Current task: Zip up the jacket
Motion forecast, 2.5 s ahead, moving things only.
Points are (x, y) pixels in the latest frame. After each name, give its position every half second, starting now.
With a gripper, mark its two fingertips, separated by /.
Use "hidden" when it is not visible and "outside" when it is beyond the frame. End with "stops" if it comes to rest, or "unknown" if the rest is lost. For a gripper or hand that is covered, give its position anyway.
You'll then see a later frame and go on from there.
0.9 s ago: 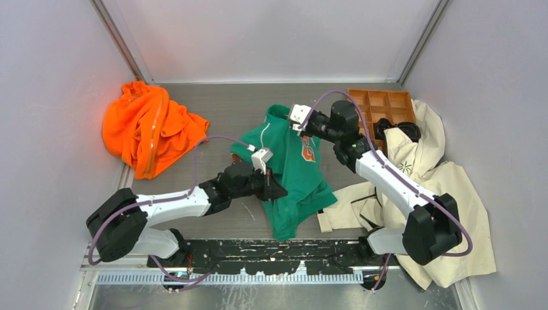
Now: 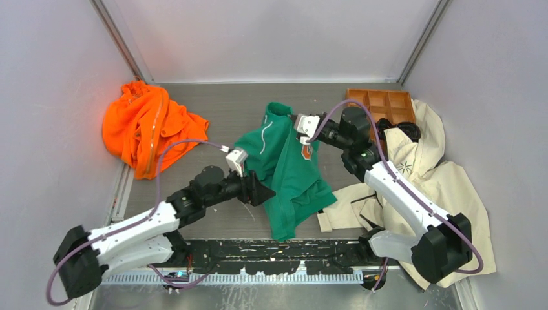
robot's left gripper: (262, 185)/(275, 191) (252, 172)/(268, 177) (253, 155)/(272, 161) (247, 134)/(267, 141) (247, 145)/(267, 152) (245, 152)/(264, 157)
robot's right gripper: (290, 116)/(290, 115) (293, 150)/(299, 124) (318, 131)/(339, 111) (361, 122)/(395, 118) (382, 122)/(418, 125) (374, 129)/(408, 131)

